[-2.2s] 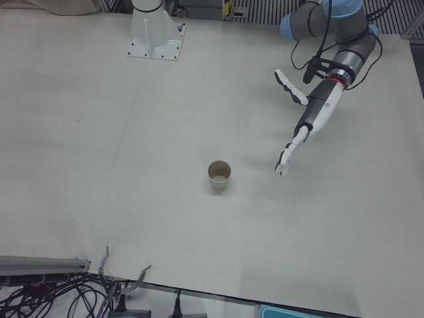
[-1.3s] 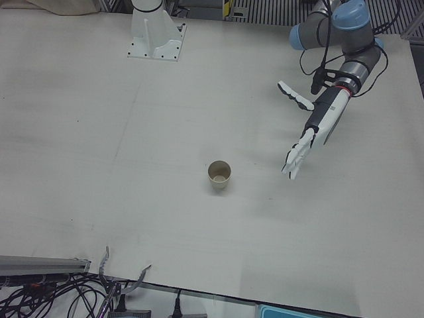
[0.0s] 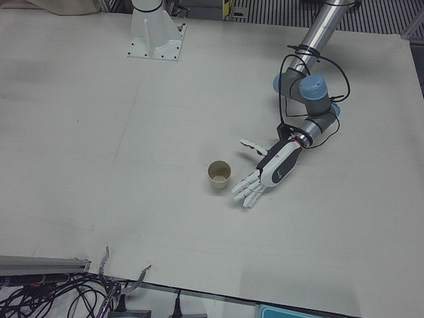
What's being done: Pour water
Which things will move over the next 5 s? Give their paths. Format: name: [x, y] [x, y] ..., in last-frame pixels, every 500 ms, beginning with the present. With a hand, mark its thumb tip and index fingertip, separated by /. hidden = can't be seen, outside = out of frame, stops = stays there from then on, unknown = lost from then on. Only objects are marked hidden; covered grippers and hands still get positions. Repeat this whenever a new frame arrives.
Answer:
beige cup: [219, 174] [216, 174] [212, 174] [209, 176] [214, 176] [217, 177] [220, 178] [223, 179] [227, 179] [232, 179] [238, 179]
white five-fingered robot hand: [241, 141]/[233, 191] [225, 145]/[215, 195] [210, 150]/[197, 198] [207, 153]/[197, 186] [212, 160]/[201, 184] [215, 164]/[205, 185] [219, 166]/[208, 186] [222, 168]/[211, 187] [227, 169]/[215, 187] [232, 169]/[220, 187] [238, 168]/[225, 186]

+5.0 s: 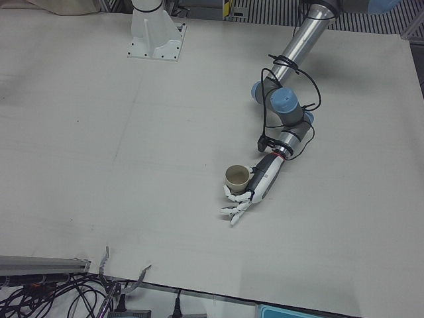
beige cup: [237, 179] [246, 178] [219, 168] [188, 156] [156, 145] [135, 138] [117, 131] [116, 131] [125, 135] [134, 140] [186, 147]
white five-fingered robot hand: [237, 168]/[225, 186] [246, 166]/[233, 185] [219, 157]/[206, 174] [187, 146]/[174, 163] [156, 135]/[143, 151] [135, 128]/[122, 145] [118, 122]/[103, 139] [116, 122]/[102, 140] [126, 126]/[111, 144] [135, 129]/[121, 148] [187, 136]/[173, 155]

